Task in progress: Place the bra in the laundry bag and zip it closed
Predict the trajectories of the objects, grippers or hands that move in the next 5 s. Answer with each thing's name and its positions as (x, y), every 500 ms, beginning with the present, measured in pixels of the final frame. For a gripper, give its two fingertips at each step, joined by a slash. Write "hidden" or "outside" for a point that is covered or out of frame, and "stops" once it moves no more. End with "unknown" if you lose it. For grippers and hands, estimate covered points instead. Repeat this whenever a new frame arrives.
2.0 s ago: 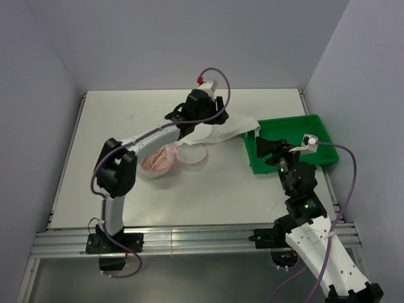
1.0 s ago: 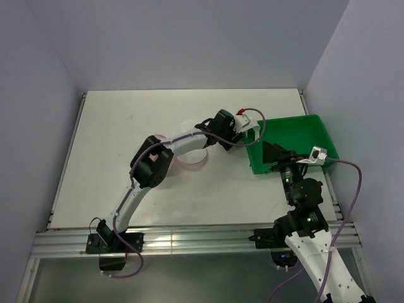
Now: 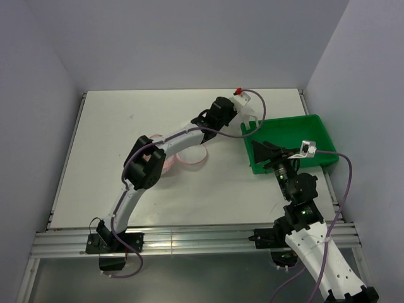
white bra: (219, 122) (213, 86) (213, 103) (210, 128) (209, 133) (206, 137) (204, 135) (205, 146) (204, 153) (201, 152) (185, 159)
robot's left gripper: (228, 110)/(228, 110) (218, 58)/(218, 58) (205, 92)/(205, 92) (204, 112)/(204, 112) (204, 114)/(204, 114) (199, 112)/(199, 112) (195, 110)/(195, 110) (195, 121)/(191, 120) (191, 132)/(191, 134) stops
robot's right gripper: (253, 140)/(264, 141) (235, 144)/(250, 142) (227, 141)/(239, 129) (220, 141)/(227, 127) (214, 151)/(213, 135) (210, 158)/(206, 145) (205, 156)/(204, 150) (213, 146)/(213, 146) (207, 143)/(207, 143) (208, 147)/(209, 146) (223, 158)/(234, 141)

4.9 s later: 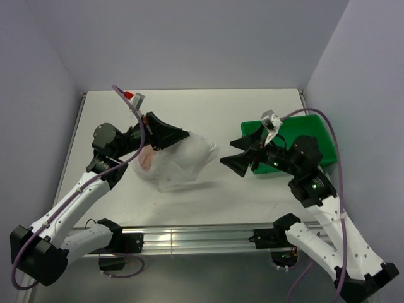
white bra: (182, 159) (203, 162) (193, 163) (185, 160) (182, 148) (178, 136) (175, 135) (171, 138) (163, 138) (160, 152) (155, 157)
robot's left gripper: (188, 132)/(188, 132) (195, 140)/(195, 140) (196, 141)/(196, 141) (195, 142)/(195, 142) (159, 124)/(169, 129) (129, 149)/(141, 146) (133, 156)/(144, 152) (138, 157)/(143, 155) (140, 156)/(140, 156) (141, 150)/(141, 150) (146, 150)/(146, 150)
robot's right gripper: (221, 158)/(230, 142) (212, 144)/(222, 122) (197, 159)/(205, 137) (193, 160)/(199, 145) (202, 144)/(202, 143) (188, 126)/(188, 126) (181, 130)/(181, 130) (175, 133)/(175, 133) (166, 127)/(166, 127) (161, 152)/(161, 152) (152, 158)/(153, 158)

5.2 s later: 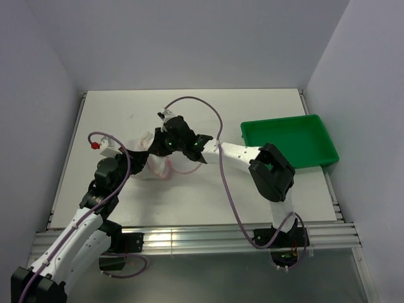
white bra: (151, 155) (157, 159) (163, 164) (163, 165) (162, 165) (162, 166) (162, 167) (165, 166) (175, 162) (187, 161) (188, 165)
pink-trimmed mesh laundry bag: (162, 159) (161, 163) (160, 166) (161, 166) (162, 165) (162, 165) (162, 166) (166, 165) (179, 160) (191, 155) (188, 160)
robot's left gripper: (147, 152)/(147, 152) (153, 146)/(153, 146) (155, 157)/(155, 157) (152, 164)/(152, 164) (152, 164)/(152, 164) (152, 164)/(152, 164) (152, 166)/(152, 166) (152, 162)/(152, 162) (157, 149)/(157, 149) (168, 152)/(168, 152) (172, 152)/(172, 152)
robot's right gripper: (149, 151)/(150, 151) (166, 160)/(166, 160) (162, 157)/(163, 157) (155, 167)/(157, 166) (162, 159)/(179, 156) (189, 147)/(203, 147) (194, 149)/(201, 149) (206, 133)/(206, 133) (216, 136)/(216, 136) (221, 138)/(221, 138) (196, 141)/(197, 140)

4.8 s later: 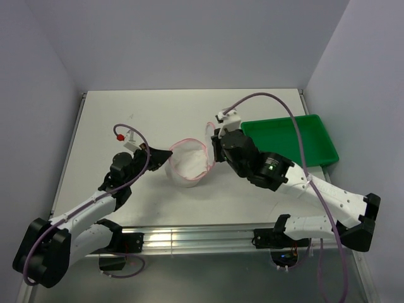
pink-trimmed mesh laundry bag: (189, 159) (186, 162) (186, 160) (186, 158) (187, 151) (186, 149) (185, 150) (186, 150) (189, 153) stops
robot's left gripper: (171, 152)/(171, 152) (172, 151)/(172, 151) (172, 150)/(172, 150) (172, 146)/(172, 146) (172, 133)/(174, 132) (149, 143)/(157, 139) (182, 173)/(188, 172) (190, 175)/(197, 172) (192, 171)/(197, 170) (191, 179)/(197, 176) (196, 169)/(201, 167)
robot's right gripper: (213, 142)/(213, 142) (164, 151)/(182, 142) (206, 143)/(222, 146) (203, 144)/(211, 148) (210, 155)/(210, 155) (211, 155)/(211, 155) (201, 152)/(213, 157) (195, 160)/(204, 164) (197, 160)/(198, 161) (195, 158)/(196, 158) (194, 158)/(195, 158)

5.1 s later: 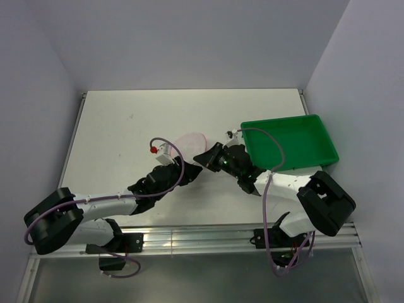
pink-trimmed mesh laundry bag: (191, 153) (191, 153) (191, 153) (191, 152) (191, 152) (189, 152) (186, 153) (172, 150) (181, 148) (173, 153) (178, 154)
robot's left gripper: (196, 169)/(201, 167) (195, 170)/(200, 168) (193, 170)/(199, 168) (193, 167)/(198, 166) (193, 165)/(195, 164) (191, 167)/(191, 167) (176, 171)/(176, 171) (170, 170)/(170, 170) (184, 168)/(184, 168) stops
robot's right gripper: (194, 158)/(195, 158) (194, 157)/(194, 157) (194, 156)/(195, 157) (194, 156)/(195, 157) (194, 156)/(195, 156) (196, 155)/(196, 156) (197, 155)/(198, 156) (188, 139)/(195, 140) (194, 162)/(207, 165) (186, 161)/(189, 163) (186, 161)/(191, 164)

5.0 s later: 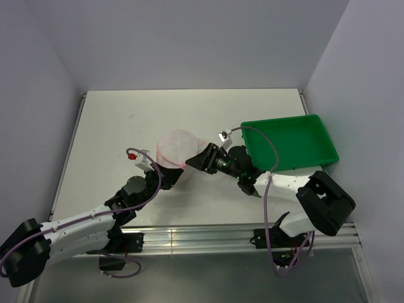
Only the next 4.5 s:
robot's left gripper: (182, 169)/(182, 169) (182, 169)/(182, 169) (166, 170)/(166, 170) (171, 171)/(171, 171) (178, 169)/(178, 169) (178, 170)/(178, 170) (168, 169)/(168, 169) (170, 168)/(170, 168) (181, 167)/(181, 167) (181, 168)/(181, 168)
robot's right gripper: (186, 161)/(191, 163) (187, 160)/(187, 160) (196, 148)/(196, 148) (187, 136)/(199, 139) (182, 163)/(190, 165) (183, 162)/(184, 163) (197, 152)/(197, 152) (188, 130)/(199, 133) (188, 156)/(194, 158) (181, 155)/(186, 158)

